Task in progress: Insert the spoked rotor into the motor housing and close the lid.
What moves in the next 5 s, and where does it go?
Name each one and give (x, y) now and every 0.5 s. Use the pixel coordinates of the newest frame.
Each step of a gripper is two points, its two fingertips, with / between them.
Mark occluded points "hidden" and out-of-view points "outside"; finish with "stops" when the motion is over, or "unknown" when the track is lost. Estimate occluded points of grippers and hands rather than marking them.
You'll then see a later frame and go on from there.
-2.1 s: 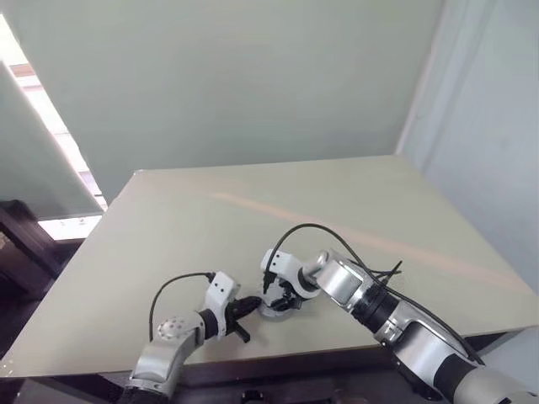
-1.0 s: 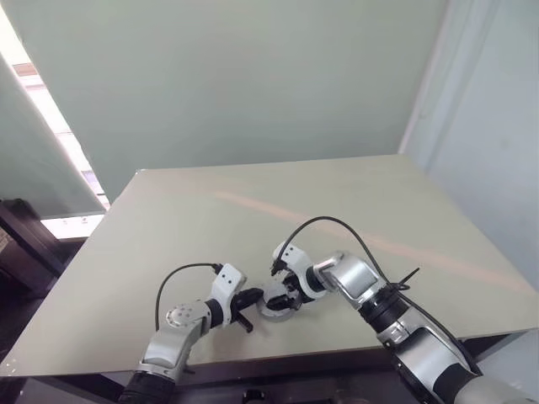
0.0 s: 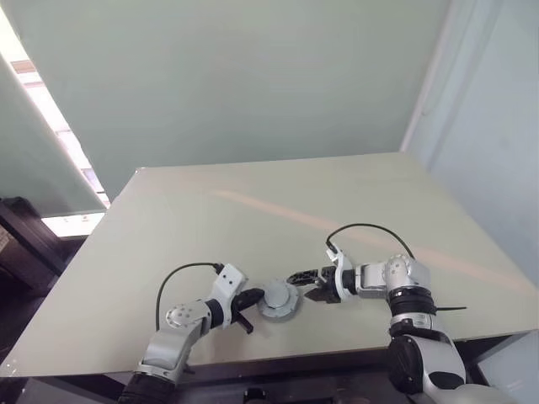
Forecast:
round gray motor housing with lid: (278, 301) (278, 301) (276, 300) (272, 298) (270, 298) (267, 298) (260, 294) (256, 279) (253, 278) (250, 278) (248, 279)
left gripper: (264, 292)/(259, 297) (264, 294)/(259, 299) (262, 294)/(257, 299) (255, 293)/(245, 296) (249, 291)/(232, 292) (244, 287)/(223, 290) (239, 274)/(227, 294) (238, 274)/(235, 296) (244, 264)/(242, 294) (250, 263)/(245, 293) (252, 263)/(246, 288)
right gripper: (286, 280)/(304, 295) (281, 288)/(297, 306) (286, 291)/(295, 304) (285, 290)/(290, 299) (283, 290)/(288, 299) (281, 290)/(285, 299) (276, 287)/(280, 296) (272, 272)/(275, 283) (269, 270)/(273, 282) stops

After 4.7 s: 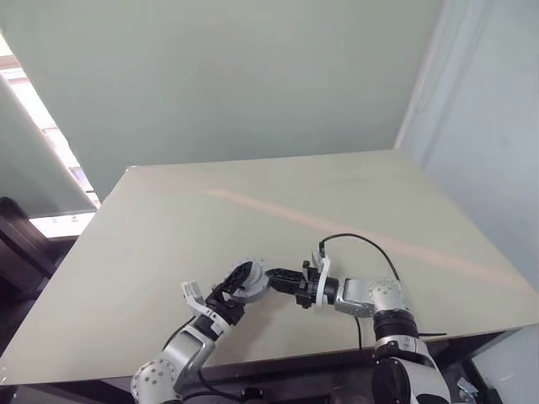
round gray motor housing with lid: (248, 279) (248, 278) (247, 277) (246, 275) (226, 269) (194, 261) (179, 265) (174, 275) (160, 282) (143, 289) (168, 271)
left gripper: (252, 263)/(246, 290) (252, 264)/(247, 286) (253, 264)/(247, 284) (251, 261)/(246, 282) (232, 256)/(227, 275) (201, 249)/(197, 267) (187, 253)/(183, 271) (185, 262)/(180, 280) (176, 268)/(162, 284) (160, 279)/(137, 288) (179, 252)/(162, 266)
right gripper: (265, 272)/(269, 284) (265, 271)/(269, 282) (264, 270)/(269, 282) (262, 262)/(268, 279) (264, 263)/(275, 273) (270, 276)/(287, 266) (269, 287)/(288, 264) (266, 292)/(284, 266) stops

